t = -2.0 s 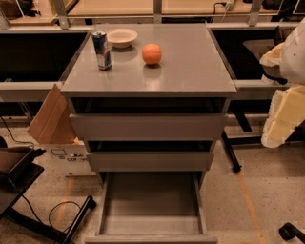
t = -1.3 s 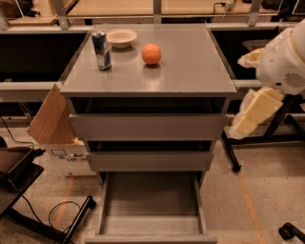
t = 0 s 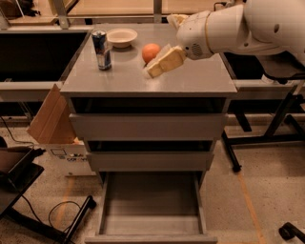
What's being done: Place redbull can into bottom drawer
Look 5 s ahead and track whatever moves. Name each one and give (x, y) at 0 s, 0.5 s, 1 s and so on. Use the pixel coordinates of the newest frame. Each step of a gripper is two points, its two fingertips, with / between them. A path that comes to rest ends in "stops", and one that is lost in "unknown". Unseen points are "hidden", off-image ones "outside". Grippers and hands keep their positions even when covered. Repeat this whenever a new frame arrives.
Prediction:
robot gripper: (147, 73)/(169, 19) (129, 62)/(154, 17) (115, 50)/(143, 15) (100, 44)/(131, 13) (91, 45)/(122, 17) (84, 46)/(117, 23) (76, 42)/(104, 21) (77, 39)/(97, 24) (77, 37)/(90, 26) (77, 35)/(86, 27) (76, 35)/(85, 27)

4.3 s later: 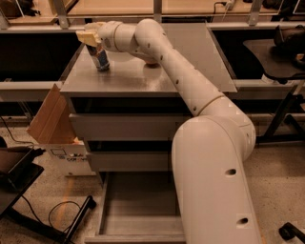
Red Bull can: (96, 51) (96, 52) (95, 52) (89, 54) (77, 58) stops
robot gripper: (78, 35)/(86, 27) (77, 35)/(85, 27) (74, 36)/(84, 27) (71, 38)/(83, 28) (68, 41)/(85, 28) (76, 35)/(80, 31) (72, 36)/(78, 31) (68, 40)/(80, 28) (64, 46)/(86, 22) (63, 52)/(89, 20) (67, 59)/(89, 27)

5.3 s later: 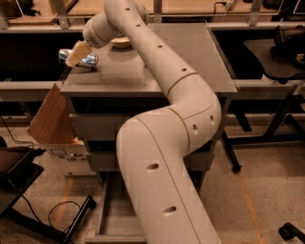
Red Bull can: (78, 58) (78, 58) (78, 58) (79, 58) (78, 59) (79, 59) (81, 56) (91, 43) hidden hidden hidden
robot gripper: (69, 63)/(89, 31) (72, 68)/(89, 36) (75, 71)/(89, 40) (76, 70)/(87, 46) (79, 65)/(84, 53) (79, 65)/(84, 54) (81, 62)/(86, 51) (91, 51)/(97, 40) outside outside outside

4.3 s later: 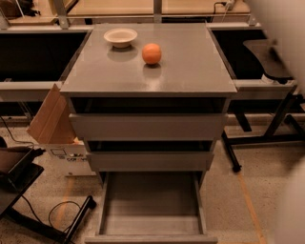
Red Bull can: hidden hidden hidden (132, 122) (132, 145) (133, 167) (138, 190) (144, 200) (146, 202) (148, 199) (151, 198)
robot gripper: outside outside outside (128, 131)/(136, 119) (128, 152)/(138, 140) (129, 173)/(139, 162) (135, 194)/(143, 184) (141, 204)/(148, 194) (143, 204)/(149, 195) (145, 200)/(151, 192) (147, 199)/(152, 192)

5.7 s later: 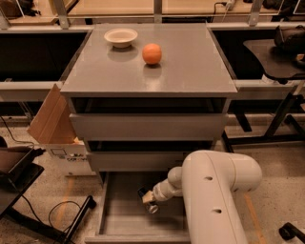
Red Bull can: (148, 201) (150, 202) (150, 203) (149, 205) (145, 211) stops
robot gripper: (143, 200)/(150, 193) (146, 201)/(152, 195) (145, 202)/(152, 195) (142, 202)/(151, 193) (135, 201)/(153, 186) (135, 203)/(153, 188) (133, 210)/(152, 193) (133, 211)/(152, 193) (136, 207)/(156, 188) (143, 231)/(169, 213) (153, 237)/(179, 220)

